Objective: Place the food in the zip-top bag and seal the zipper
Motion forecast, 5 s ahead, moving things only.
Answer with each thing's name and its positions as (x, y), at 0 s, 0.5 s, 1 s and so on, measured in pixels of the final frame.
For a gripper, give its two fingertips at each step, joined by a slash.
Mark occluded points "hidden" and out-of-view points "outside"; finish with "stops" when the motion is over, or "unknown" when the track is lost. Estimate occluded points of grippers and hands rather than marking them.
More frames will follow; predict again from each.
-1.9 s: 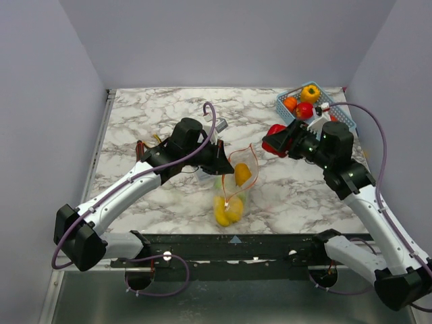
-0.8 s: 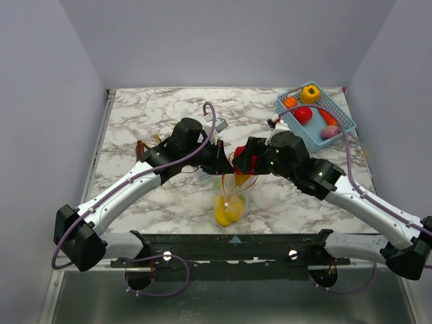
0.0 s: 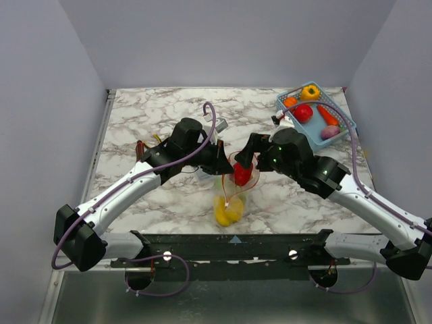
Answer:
red bell pepper: (243, 173) (242, 171) (242, 171) (242, 171) (243, 172) (243, 173) (243, 173) (242, 173) (241, 174) (238, 177) (231, 185)
round red tomato: (303, 113) (303, 113) (303, 113) (302, 114) (302, 113) (305, 114) (307, 119) (284, 134) (260, 150) (243, 170) (239, 184)
robot's right gripper: (236, 156)/(257, 157) (255, 140)/(278, 144) (296, 117)/(315, 129) (301, 108)/(316, 122) (298, 107)/(308, 123) (299, 113)/(305, 121) (306, 117)/(316, 126) (277, 143)/(287, 149) (254, 153)/(264, 153) (239, 174)/(250, 172) (233, 192)/(246, 185)

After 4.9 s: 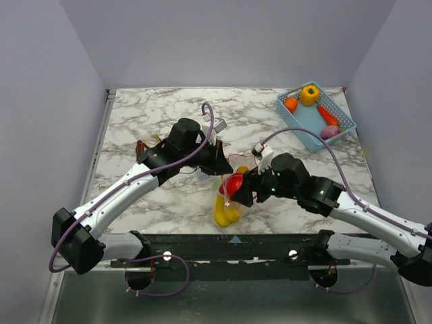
red bell pepper: (230, 186) (234, 185) (232, 185) (231, 185) (230, 184) (243, 177) (223, 187) (202, 200) stops
round red tomato: (237, 185) (246, 181) (253, 180) (252, 180) (247, 171) (244, 154) (220, 161) (198, 173) (197, 175) (196, 175) (192, 176)
clear zip-top bag with orange zipper: (234, 189) (237, 188) (237, 188) (238, 188) (236, 187) (245, 176) (227, 185) (205, 198) stops
yellow lemon: (233, 211) (240, 209) (237, 211) (237, 211) (237, 211) (251, 197) (240, 204) (219, 213) (221, 213) (218, 214) (219, 209)
oblong yellow fruit: (220, 213) (229, 213) (225, 213) (224, 213) (225, 213) (248, 205) (234, 216) (211, 226) (213, 227) (213, 226) (214, 223)
green and white cauliflower: (221, 186) (225, 186) (224, 187) (224, 187) hidden (262, 181) (224, 197) (188, 213) stops
robot's left gripper: (234, 170)/(234, 170) (234, 170)/(234, 170) (234, 170)/(234, 170) (234, 170)/(234, 170) (235, 171)/(235, 171) (235, 168)/(235, 168) (229, 189)/(229, 189) (212, 182)/(212, 182) (205, 180)/(205, 180) (204, 179)/(204, 179) (189, 173)/(203, 172)
robot's right gripper: (233, 195)/(245, 187) (235, 177)/(255, 174) (246, 165)/(265, 164) (268, 179)/(275, 179) (251, 182)/(255, 182) (251, 160)/(251, 160) (229, 179)/(229, 179) (208, 184)/(216, 178) (224, 202)/(232, 186) (215, 200)/(219, 196) (218, 190)/(218, 190)

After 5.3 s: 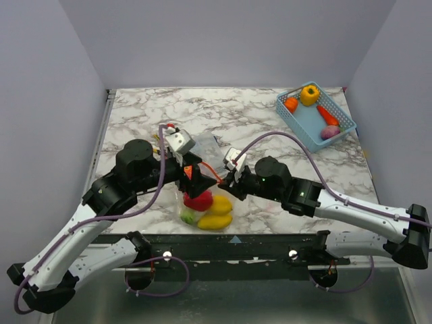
red bell pepper: (198, 200) (197, 209) (202, 209) (203, 206) (204, 205) (204, 205) (206, 205) (207, 209) stops
round red tomato: (190, 177) (181, 191) (183, 193) stops
clear zip-top bag with orange zipper: (203, 198) (204, 202) (207, 203) stops
yellow lemon: (220, 205) (222, 208) (226, 209) (227, 205) (227, 203) (227, 203) (230, 204) (230, 207) stops
oblong yellow fruit: (215, 221) (219, 222) (223, 222) (224, 220) (225, 219) (225, 218) (229, 219) (229, 221) stops
green and white cauliflower: (190, 215) (194, 220) (198, 220) (199, 219) stops
robot's left gripper: (203, 161)/(217, 181) (222, 172)/(225, 198) (222, 182)/(223, 197) (221, 186)/(221, 186) (221, 184)/(221, 184) (221, 184)/(221, 184) (223, 186)/(223, 187) (235, 183)/(234, 199) (237, 188)/(237, 192) (237, 190)/(236, 193) (236, 188)/(236, 190)
robot's right gripper: (218, 184)/(219, 183) (220, 188)/(220, 187) (224, 191)/(224, 190) (227, 192)/(230, 186) (232, 189)/(241, 177) (233, 189)/(248, 173) (233, 188)/(234, 185) (228, 191)/(228, 191) stops

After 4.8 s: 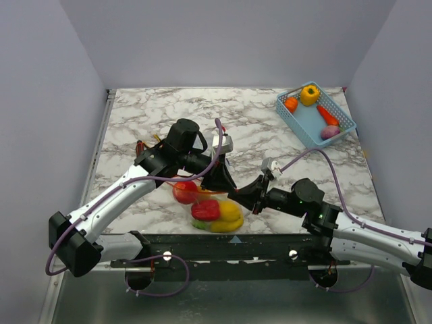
robot's left gripper: (237, 190)/(237, 191) (236, 185)/(236, 187) (233, 185)/(233, 187) (233, 186)/(233, 187) (234, 186)/(234, 187) (232, 180)/(233, 188) (223, 182)/(226, 202) (222, 188)/(222, 189) stops
robot's right gripper: (228, 193)/(228, 193) (232, 186)/(232, 186) (236, 189)/(237, 188) (222, 202)/(229, 190) (225, 193)/(225, 193) (225, 193)/(225, 193) (227, 196)/(227, 196) (228, 197)/(228, 197) (223, 196)/(232, 188) (229, 184)/(235, 179) (230, 182)/(232, 180)

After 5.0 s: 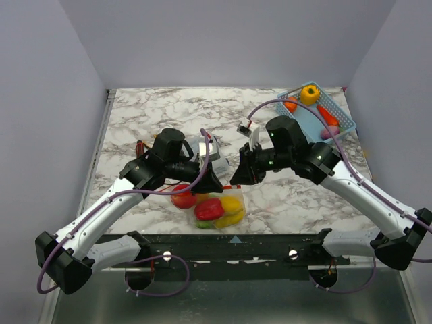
robot's left gripper: (224, 190)/(224, 190) (224, 190)/(224, 190) (225, 191)/(225, 191) (225, 191)/(225, 191) (225, 192)/(225, 192) (224, 193)/(224, 193) (223, 194)/(223, 194) (225, 193)/(225, 193) (225, 193)/(225, 193) (225, 190)/(226, 198) (232, 189)/(231, 198)
robot's right gripper: (230, 182)/(232, 180) (231, 186)/(234, 183) (231, 187)/(233, 185) (232, 187)/(233, 186) (232, 187)/(232, 187) (226, 191)/(226, 191) (221, 188)/(221, 188) (227, 198)/(232, 191) (230, 194)/(231, 192) stops

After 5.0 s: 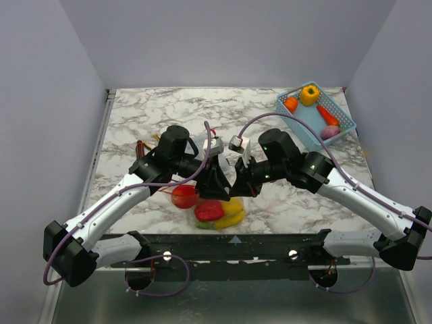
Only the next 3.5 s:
red bell pepper: (209, 211) (209, 211) (224, 209) (240, 202) (246, 200) (250, 191) (269, 174) (271, 173)
round red tomato: (184, 196) (184, 196) (202, 200) (219, 194) (228, 192) (234, 173) (264, 156) (265, 156)
clear zip-top bag with orange zipper: (210, 207) (210, 208) (224, 205) (237, 198) (244, 195) (248, 187) (267, 178) (268, 177)
yellow lemon: (231, 207) (231, 207) (241, 200) (254, 193) (261, 191) (267, 189) (276, 194) (278, 194)
oblong yellow fruit: (229, 220) (229, 222) (242, 216) (255, 209) (261, 207) (265, 208) (265, 203) (267, 202)
small orange-yellow fruit: hidden (202, 200) hidden hidden hidden (230, 186) (252, 167) (253, 167)
green and white cauliflower: (206, 221) (205, 222) (217, 223) (227, 217) (233, 214) (238, 207) (248, 183) (249, 182)
robot's left gripper: (232, 189)/(231, 198) (231, 192)/(231, 194) (230, 188)/(230, 189) (224, 181)/(225, 183) (213, 188)/(214, 189) (205, 165)/(218, 177) (193, 147)/(210, 159) (162, 141)/(183, 152)
robot's right gripper: (229, 194)/(229, 194) (230, 194)/(230, 194) (244, 179)/(244, 179) (267, 167)/(267, 167) (277, 166)/(277, 166) (284, 165)/(284, 165) (299, 167)/(304, 168) (300, 143)/(323, 149)

